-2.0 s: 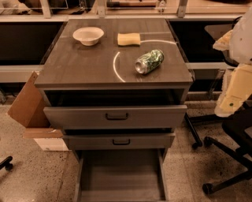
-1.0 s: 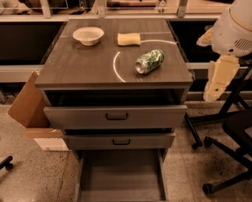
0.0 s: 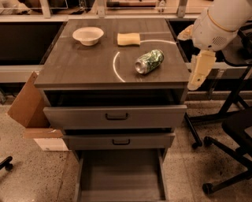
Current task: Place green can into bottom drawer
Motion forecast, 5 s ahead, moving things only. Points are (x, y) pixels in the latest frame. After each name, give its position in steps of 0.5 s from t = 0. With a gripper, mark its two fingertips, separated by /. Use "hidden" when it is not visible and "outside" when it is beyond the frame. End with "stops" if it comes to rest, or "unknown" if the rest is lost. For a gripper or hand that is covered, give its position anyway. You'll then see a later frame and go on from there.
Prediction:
green can: (150, 62) (150, 62) (150, 62) (150, 62) (150, 62) (149, 63) (148, 64) (150, 65) (155, 68) (157, 79) (157, 83)
robot gripper: (191, 88)/(178, 38) (182, 84)/(167, 38) (175, 82)/(160, 38) (170, 80)/(155, 39) (164, 77)/(150, 39) (157, 76)/(147, 47) (151, 74)/(144, 56) (153, 75)/(146, 57) (159, 79)/(151, 60) (159, 91)/(153, 70) (161, 95)/(154, 75)

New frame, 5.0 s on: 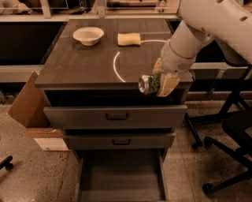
green can: (157, 83) (156, 90) (154, 106) (151, 122) (148, 137) (145, 150) (141, 158) (143, 160) (147, 166) (149, 171) (148, 173)
robot gripper: (161, 95)/(154, 75) (158, 102)/(152, 82) (155, 118)/(150, 97) (151, 134)/(148, 114) (148, 149)/(146, 129) (144, 161)/(143, 142) (140, 169)/(141, 150) (142, 171)/(143, 152) (145, 177)/(146, 159) (146, 180)/(148, 164) (145, 182)/(147, 167)

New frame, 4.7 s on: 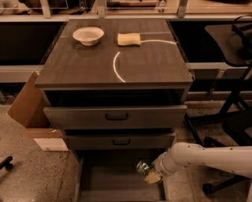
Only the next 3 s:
green can: (150, 172) (147, 173) (145, 175) (143, 176) (142, 178) (143, 181) (146, 195)
robot gripper: (147, 181)/(149, 166) (144, 182)/(146, 167) (142, 183)/(145, 169) (140, 184)/(143, 170) (138, 185)/(142, 172) (138, 186)/(144, 170) (138, 190)/(151, 165)

